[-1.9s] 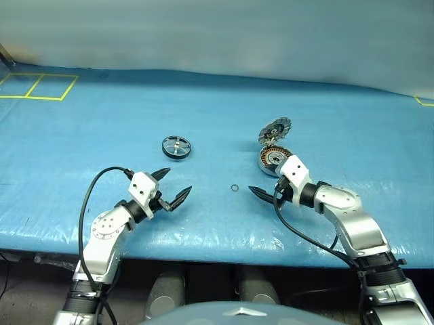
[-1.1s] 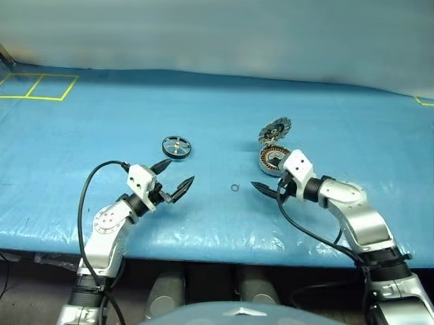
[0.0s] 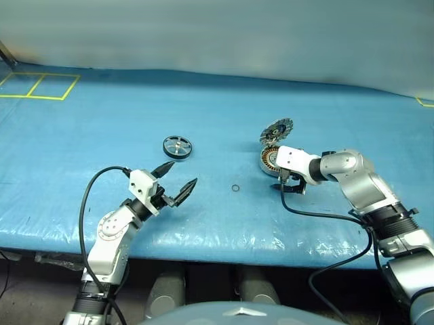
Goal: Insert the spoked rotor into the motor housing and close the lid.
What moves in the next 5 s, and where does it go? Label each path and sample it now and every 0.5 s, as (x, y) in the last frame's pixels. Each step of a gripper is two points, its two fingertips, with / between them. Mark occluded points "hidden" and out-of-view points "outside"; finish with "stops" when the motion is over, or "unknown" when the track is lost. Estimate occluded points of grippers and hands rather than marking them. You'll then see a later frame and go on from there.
motor housing with copper coils: (276, 161) (272, 161) (249, 165) (204, 173) (206, 179) (197, 185) stops
round silver motor lid: (275, 131) (274, 132) (257, 136) (216, 144) (219, 152) (197, 152) stops
small metal washer ring: (235, 188) (235, 188) (235, 188) hidden hidden hidden (235, 188) (235, 188) (235, 188) (234, 187) (214, 180)
left gripper: (174, 162)/(197, 178) (173, 164)/(197, 180) (166, 167)/(190, 183) (155, 169)/(180, 183) (151, 169)/(176, 184) (151, 168)/(176, 183) (162, 167)/(186, 185) (164, 167)/(186, 186) (167, 169)/(189, 188) (167, 175)/(187, 196) (167, 176)/(187, 198)
right gripper: (270, 186)/(275, 162) (269, 177)/(273, 160) (242, 180)/(249, 162) (193, 190)/(201, 170) (195, 194)/(205, 177) (180, 203)/(194, 177) (220, 184)/(238, 165) (223, 191)/(241, 176) (231, 190)/(240, 181) (230, 190)/(237, 183) (211, 185)/(216, 176)

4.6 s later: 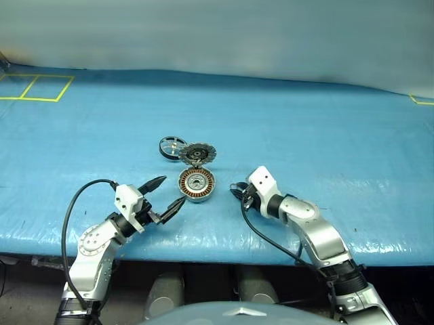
small metal washer ring: (233, 187) (210, 179) (197, 181) stops
right gripper: (230, 190)/(236, 183) (206, 184)/(212, 175) (195, 186)/(199, 176) (193, 187)/(197, 178) (194, 186)/(198, 177) (195, 185)/(199, 176) (196, 184)/(202, 175) (195, 187)/(202, 174) (193, 189)/(202, 174) (193, 187)/(201, 174) (193, 181)/(195, 179)

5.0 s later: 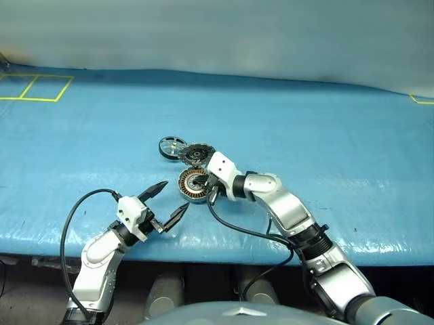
spoked rotor: (175, 148) (175, 148) (175, 148) (175, 148) (175, 148) (172, 149) (170, 151) (167, 158) (163, 169) (164, 178) (184, 175)
left gripper: (168, 181)/(189, 202) (161, 178)/(183, 196) (150, 152)/(171, 168) (155, 124)/(166, 143) (164, 131)/(166, 146) (166, 137)/(167, 151) (169, 143)/(167, 156) (167, 151)/(165, 164) (161, 162)/(159, 175) (161, 169)/(159, 184) (181, 166)/(177, 182)
right gripper: (193, 181)/(195, 179) (190, 176)/(192, 174) (198, 175)/(199, 173) (218, 186)/(219, 184) (220, 186)/(221, 184) (219, 186)/(220, 184) (217, 187)/(218, 185) (218, 185)/(219, 183) (222, 181)/(224, 179) (225, 181)/(226, 179) (221, 193)/(222, 191)

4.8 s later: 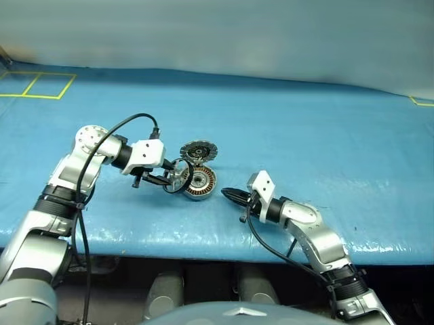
round silver motor lid: (197, 154) (197, 154) (197, 152) (197, 152) (197, 152) (197, 152) (197, 152) (197, 152) (198, 153) (199, 169) (200, 178)
spoked rotor: (178, 176) (193, 173) (195, 176) (195, 178) stops
left gripper: (174, 167)/(171, 183) (191, 165)/(186, 180) (193, 167)/(189, 182) (198, 163)/(192, 181) (203, 158)/(196, 179) (197, 162)/(195, 183) (179, 163)/(180, 169) (185, 132)/(186, 134) (206, 133)/(206, 135) (207, 160)/(207, 162) (209, 177)/(209, 180)
right gripper: (221, 191)/(222, 189) (220, 195)/(222, 193) (221, 197)/(222, 195) (222, 193)/(223, 191) (223, 188)/(225, 186) (226, 178)/(227, 176) (224, 177)/(226, 175) (228, 179)/(229, 177) (230, 179)/(232, 177) (229, 177)/(231, 175) (229, 175)/(230, 173)

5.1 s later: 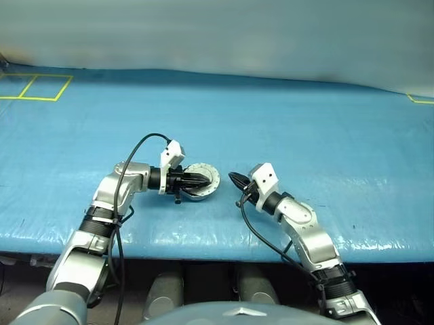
left gripper: (210, 180)/(210, 183) (197, 168)/(198, 171) (181, 167)/(184, 170) (176, 176)/(179, 181) (176, 182)/(180, 186) (177, 186)/(180, 189) (175, 188)/(178, 192) (174, 190)/(177, 193) stops
right gripper: (229, 175)/(230, 173) (223, 162)/(225, 160) (199, 174)/(207, 162) (191, 183)/(206, 163) (190, 184)/(204, 166) (188, 183)/(202, 166) (185, 181)/(201, 166) stops

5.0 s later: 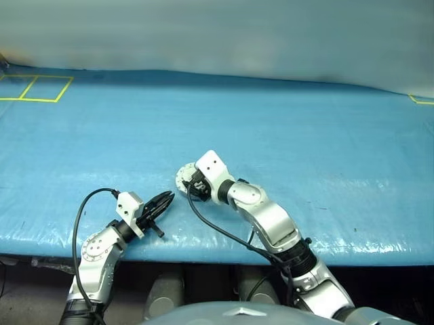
motor housing with copper coils: (195, 183) (195, 183) (195, 183) (197, 183) (197, 183) (197, 183) (197, 183) (197, 183) (195, 181) (199, 174) (201, 164)
round silver motor lid: (194, 179) (195, 179) (196, 179) (197, 180) (197, 180) (197, 180) (197, 180) (197, 180) (195, 178) (198, 170) (201, 160)
left gripper: (172, 192)/(175, 194) (171, 191)/(174, 193) (179, 178)/(182, 181) (183, 176)/(185, 179) (183, 177)/(185, 180) (182, 177)/(184, 180) (182, 177)/(184, 181) (182, 178)/(184, 181) (179, 178)/(182, 181) (174, 177)/(181, 177) (170, 175)/(180, 172)
right gripper: (182, 181)/(199, 167) (183, 181)/(199, 167) (184, 182)/(200, 167) (185, 183)/(201, 168) (188, 175)/(209, 161) (197, 168)/(215, 165) (201, 174)/(213, 178) (204, 178)/(210, 187) (205, 177)/(210, 185) (209, 170)/(213, 178) (213, 160)/(216, 169)

